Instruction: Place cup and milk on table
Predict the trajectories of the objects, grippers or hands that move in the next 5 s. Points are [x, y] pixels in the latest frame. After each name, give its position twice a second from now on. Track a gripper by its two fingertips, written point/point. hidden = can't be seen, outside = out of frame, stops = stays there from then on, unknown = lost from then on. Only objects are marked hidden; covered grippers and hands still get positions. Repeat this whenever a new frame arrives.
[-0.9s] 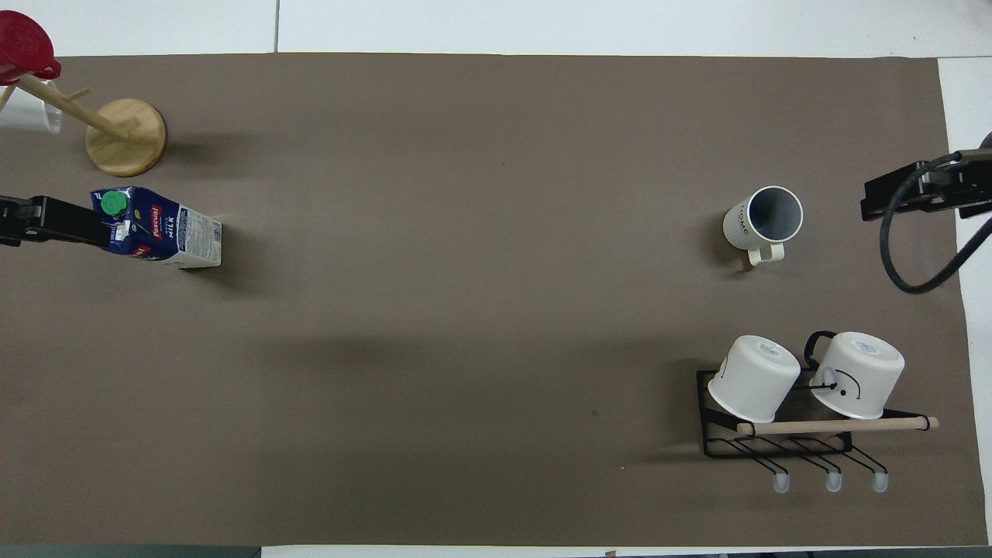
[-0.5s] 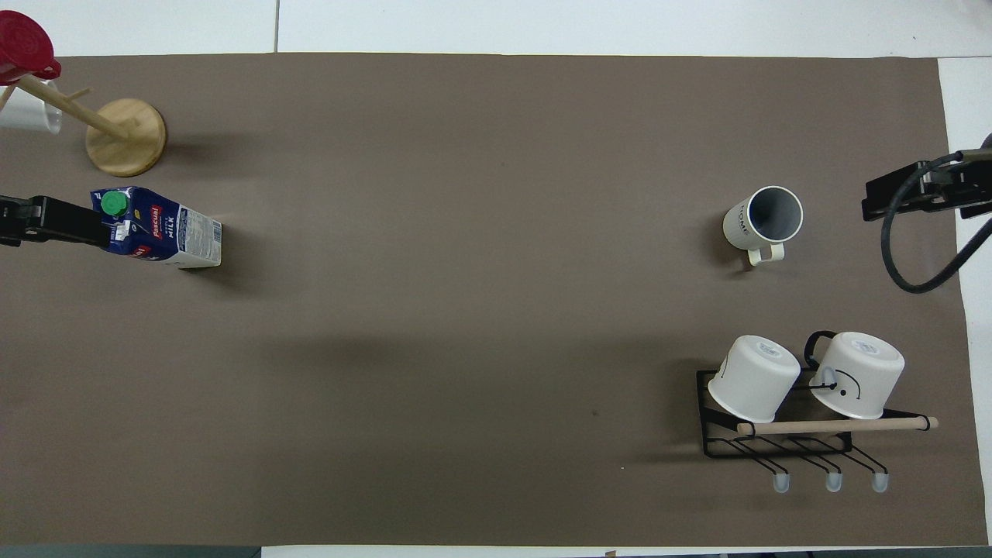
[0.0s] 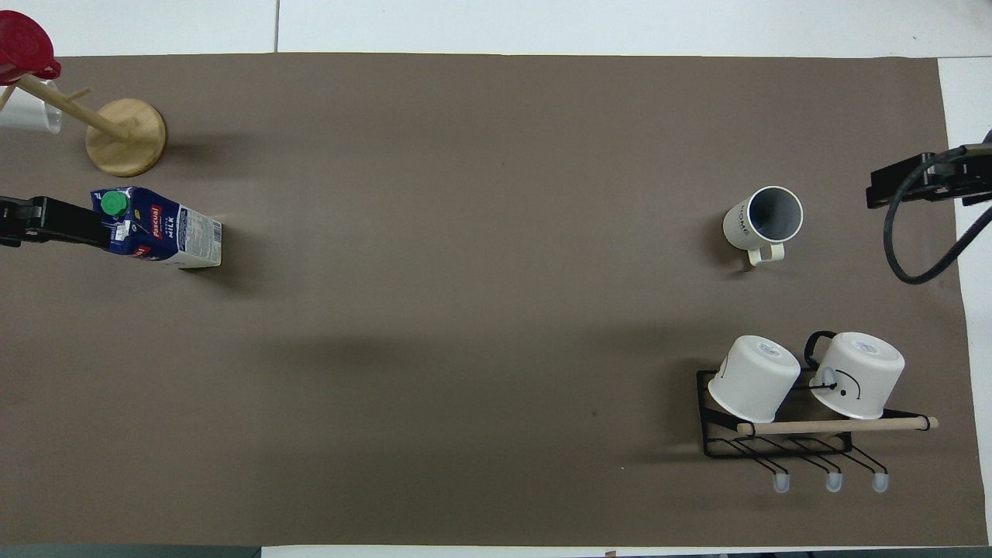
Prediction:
white mug with dark interior: [764, 222] [764, 222] [764, 222] [764, 222] [752, 215] [715, 201] [607, 227] [541, 249] [531, 255] [536, 257] [542, 253]
blue milk carton: [158, 228] [158, 228] [158, 228] [158, 228] [158, 228] [158, 228] [154, 226] [161, 212] [255, 209] [378, 231] [437, 243]
robot's left gripper: [101, 236]/[16, 236] [99, 237]/[14, 237] [89, 235]/[4, 236] [114, 202]/[40, 206] [158, 210]/[93, 214] [151, 213]/[89, 219] [145, 214]/[113, 216] [130, 195]/[98, 198] [245, 187]/[213, 193] [382, 214]/[353, 223] [442, 230]/[413, 239]
robot's right gripper: [964, 195]/[875, 198] [922, 144]/[849, 166] [827, 169]/[771, 188] [807, 195]/[761, 214] [778, 197]/[772, 199] [762, 186]/[758, 187] [629, 213]/[625, 214] [563, 243]/[559, 243] [561, 245]/[557, 246] [574, 242]/[554, 245] [696, 212]/[629, 210]

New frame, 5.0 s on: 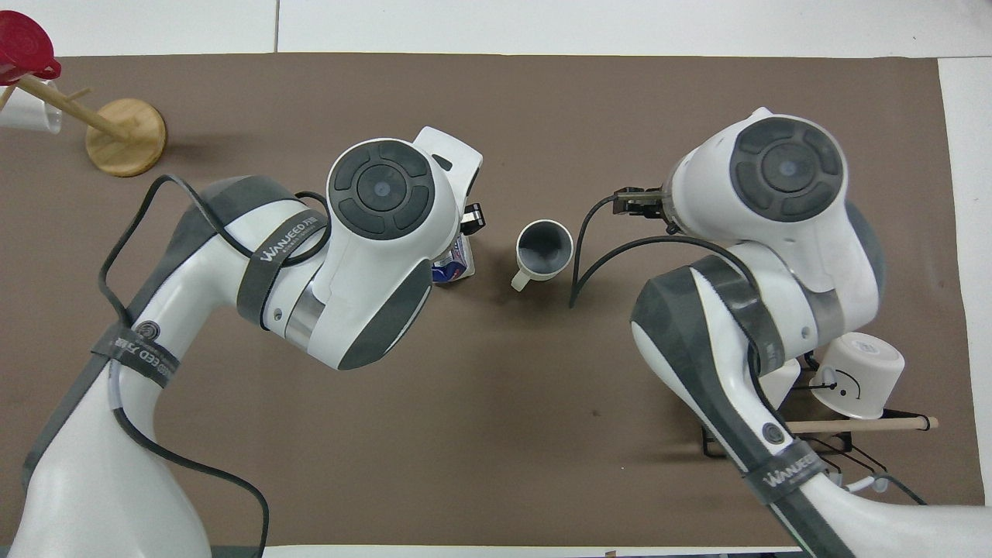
blue milk carton: [442, 243] [469, 240] [471, 233] stops
robot's left gripper: [446, 231]/[417, 240] [476, 236]/[447, 243] [486, 225]/[446, 236] [493, 213]/[429, 231] [408, 178]/[341, 201] [220, 183]/[144, 195] [120, 206]/[39, 213] [97, 208]/[14, 213] [93, 224]/[10, 229] stops
robot's right gripper: [704, 209]/[635, 206] [828, 197]/[751, 191] outside/[896, 213] [984, 232]/[890, 226] [980, 233]/[886, 227] [980, 233]/[886, 227] [980, 233]/[886, 227] [980, 233]/[886, 227] [980, 233]/[886, 227] [987, 233]/[894, 225] [972, 236]/[881, 225]

